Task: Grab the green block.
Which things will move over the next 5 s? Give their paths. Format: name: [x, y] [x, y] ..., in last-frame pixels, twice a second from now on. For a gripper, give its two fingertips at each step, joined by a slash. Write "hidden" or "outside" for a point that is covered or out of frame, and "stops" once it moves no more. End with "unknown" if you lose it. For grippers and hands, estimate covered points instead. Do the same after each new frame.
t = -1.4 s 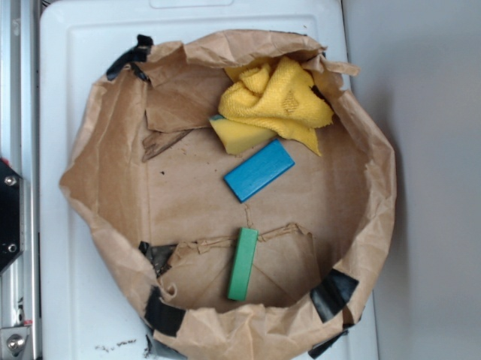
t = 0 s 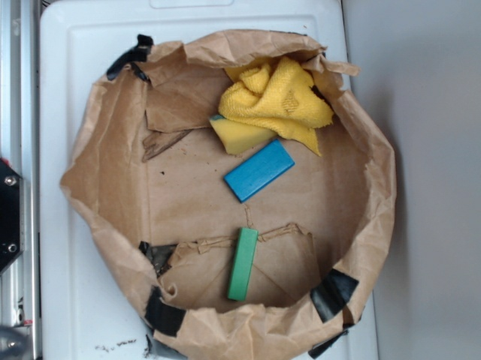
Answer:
green block: [243, 264] [243, 264] [243, 264] [243, 264] [243, 264] hidden hidden hidden hidden [277, 263] [277, 263]
robot's right gripper: outside [98, 200]/[127, 304] [158, 194]/[206, 270] [160, 194]/[210, 268] [208, 218]/[265, 268] [245, 240]/[304, 285] [236, 245]/[289, 295] [256, 249]/[307, 298] [254, 250]/[304, 298] [201, 237]/[243, 294] [202, 225]/[236, 286]

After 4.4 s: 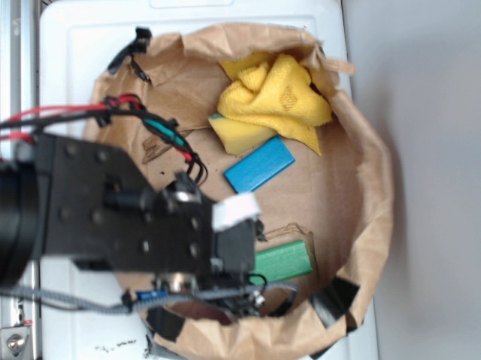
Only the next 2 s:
robot's right gripper: [204, 242]/[248, 298] [199, 223]/[232, 284] [218, 238]/[252, 302] [244, 238]/[275, 297] [269, 245]/[295, 289]

